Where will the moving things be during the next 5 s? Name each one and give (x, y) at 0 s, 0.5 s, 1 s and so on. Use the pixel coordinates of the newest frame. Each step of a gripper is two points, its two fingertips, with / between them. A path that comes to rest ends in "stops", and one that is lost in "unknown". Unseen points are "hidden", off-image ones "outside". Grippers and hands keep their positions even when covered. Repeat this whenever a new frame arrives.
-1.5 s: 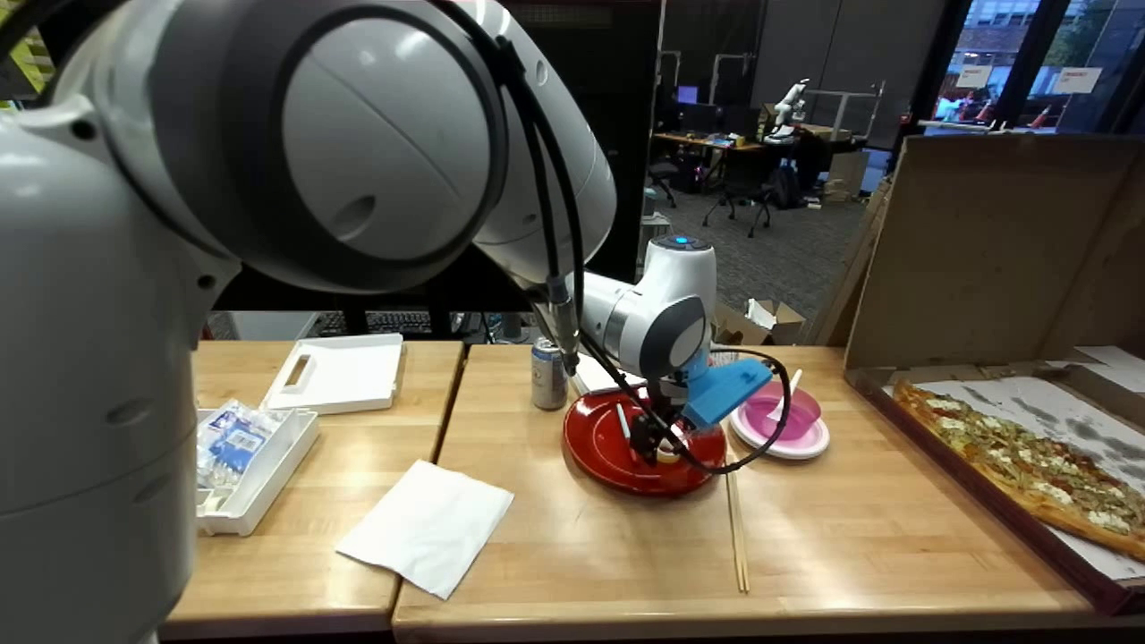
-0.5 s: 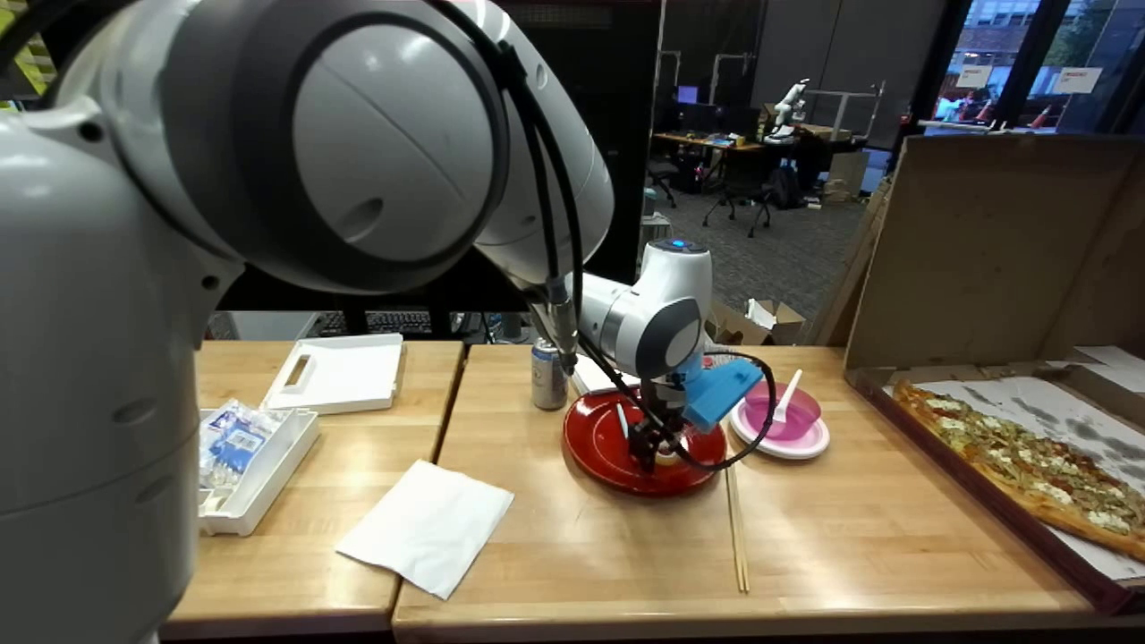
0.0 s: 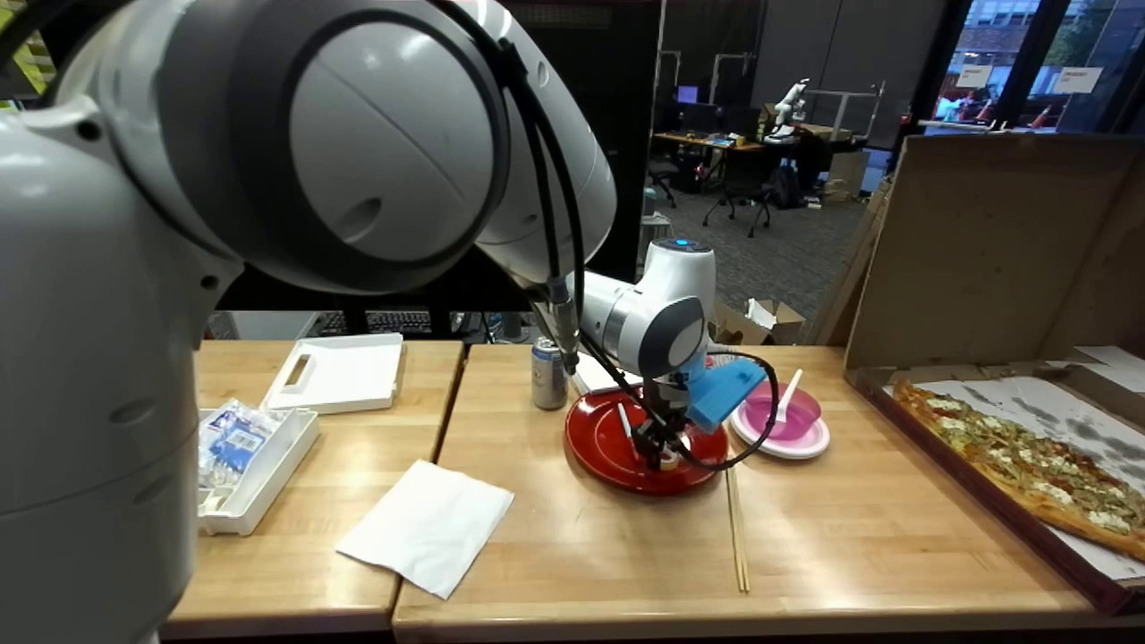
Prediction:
small tape roll: (669, 456) (699, 459) (729, 462) (753, 460) (770, 461) (769, 468) (761, 478) stops
gripper: (671, 451)/(654, 467) (691, 451)/(672, 467) (736, 456)/(714, 470) (759, 455)/(735, 466) (777, 461)/(752, 468) (779, 462)/(755, 467) (786, 459)/(743, 466) (787, 440)/(741, 453) (742, 406)/(702, 434) (664, 398)/(627, 431) (649, 397)/(612, 430)

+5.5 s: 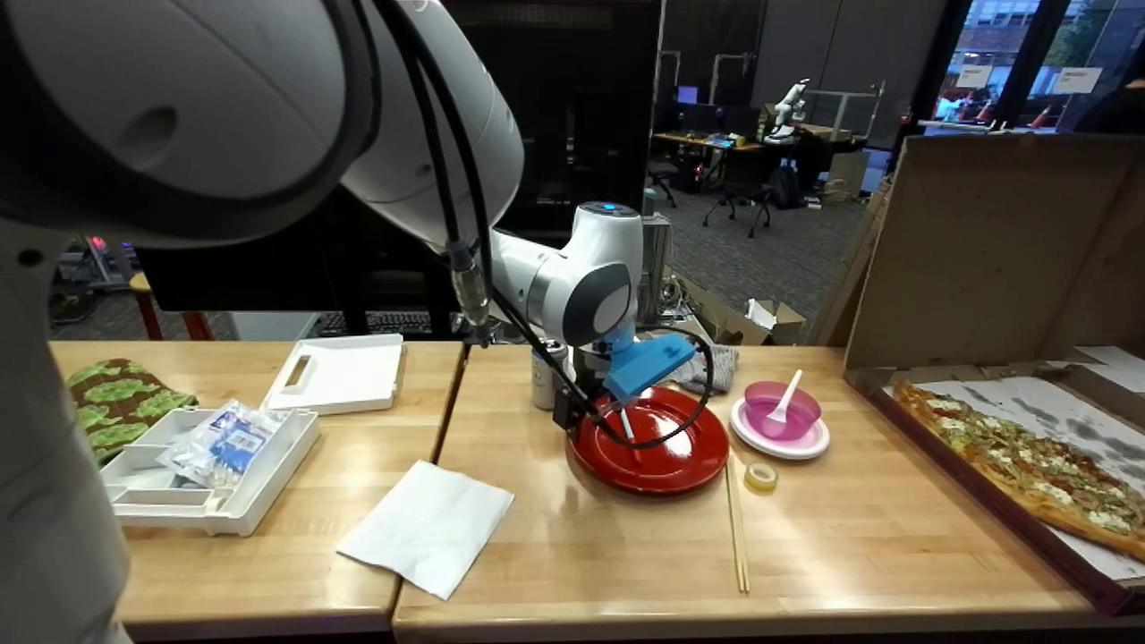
gripper: (614, 412)/(576, 439) (596, 421)/(549, 438) (586, 422)/(535, 421) (587, 424)/(536, 422) (611, 420)/(559, 418) (630, 428)/(577, 435) (637, 422)/(584, 431) (639, 415)/(587, 421) (634, 419)/(585, 422) (652, 424)/(603, 424) (651, 426)/(602, 425)

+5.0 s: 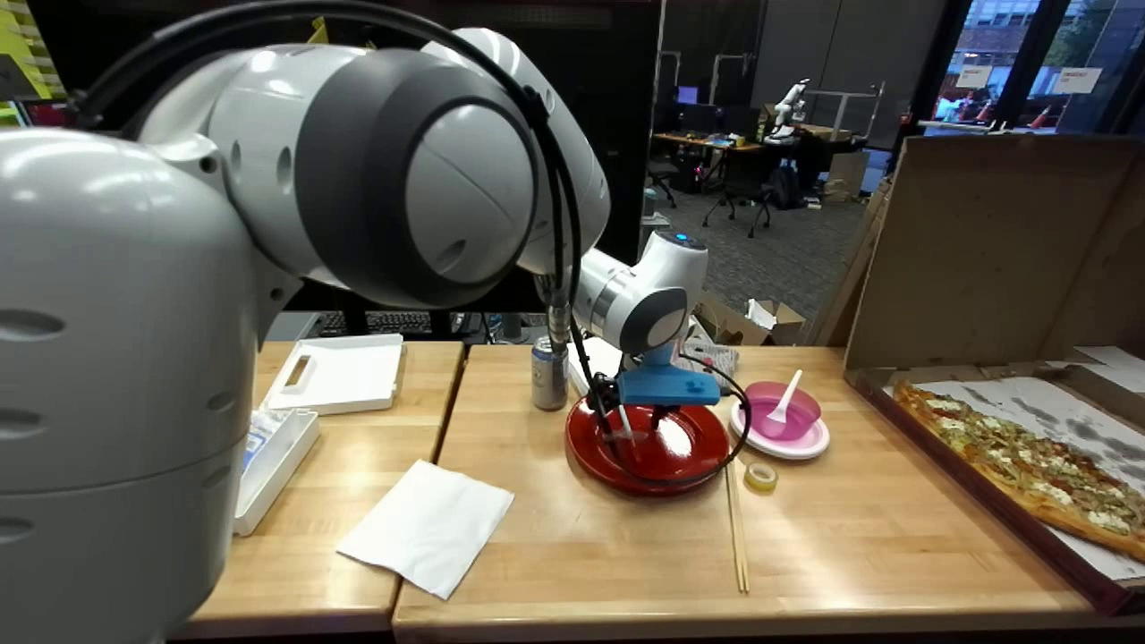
marker with red cap: (628, 435) (624, 434) (621, 433) (628, 432) (649, 438) (679, 442) (708, 455) (733, 467) (761, 480) (780, 493) (785, 497)
gripper: (651, 426)/(602, 425) (640, 424)/(598, 424) (631, 423)/(617, 423) (629, 424)/(623, 424) (648, 430)/(641, 430) (677, 427)/(670, 427) (707, 442)/(700, 441) (733, 452)/(725, 450) (763, 465)/(755, 463) (784, 479)/(777, 476) (791, 482)/(778, 477)

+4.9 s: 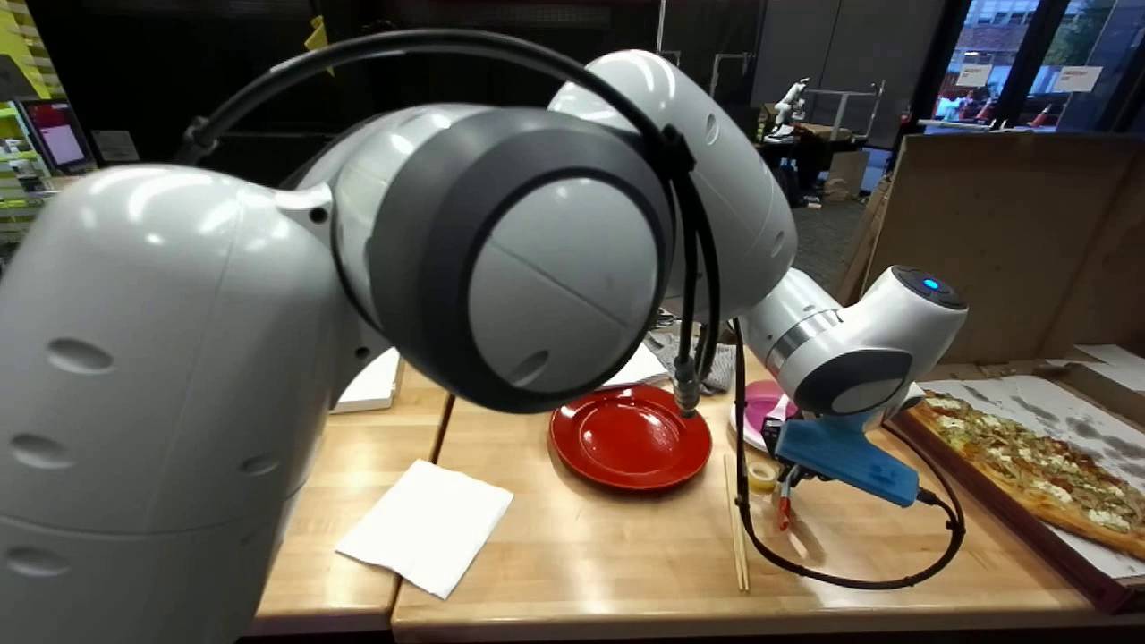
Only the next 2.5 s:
gripper: (790, 482)/(780, 478) (803, 480)/(763, 463) (793, 448)/(731, 431) (706, 413)/(647, 419) (665, 401)/(609, 418) (667, 403)/(611, 420)

